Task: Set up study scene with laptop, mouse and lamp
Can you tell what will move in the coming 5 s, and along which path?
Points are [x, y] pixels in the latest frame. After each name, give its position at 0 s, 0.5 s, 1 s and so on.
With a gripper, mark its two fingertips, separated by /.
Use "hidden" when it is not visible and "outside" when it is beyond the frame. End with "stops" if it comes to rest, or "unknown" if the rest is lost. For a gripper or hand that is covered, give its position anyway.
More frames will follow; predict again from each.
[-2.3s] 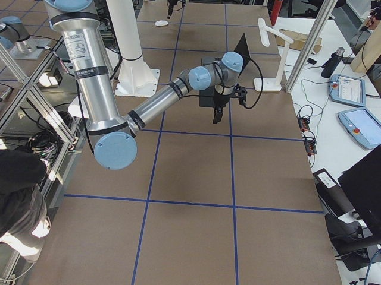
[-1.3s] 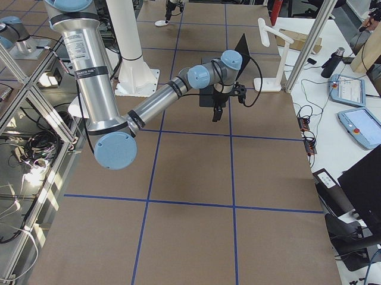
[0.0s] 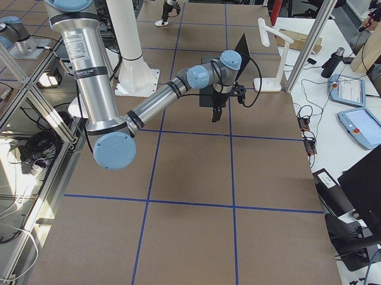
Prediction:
robot's left gripper: [161, 17]/[161, 23] [160, 20]/[160, 25] [160, 20]/[160, 25] [159, 20]/[159, 23] [158, 22]/[159, 25] [160, 30]/[162, 32] [178, 43]/[181, 46] [194, 60]/[198, 64] [207, 76]/[211, 81] [210, 85]/[212, 91] [211, 87]/[211, 93]

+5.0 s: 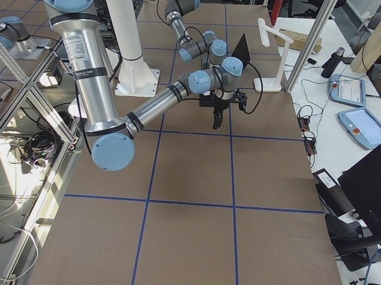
robot's left gripper: [211, 87]/[211, 93] [212, 87]/[212, 93] [215, 81]/[215, 91] [210, 55]/[211, 62] [204, 26]/[202, 33] outside/[212, 5] outside stops
robot's right gripper: [215, 115]/[215, 128] [215, 114]/[215, 128] [217, 113]/[217, 126] [220, 116]/[221, 130] [215, 137]/[217, 153] [206, 160]/[206, 179] [197, 174]/[195, 195] [192, 187]/[191, 208] [196, 186]/[192, 208] [204, 181]/[200, 202] [205, 181]/[201, 202]

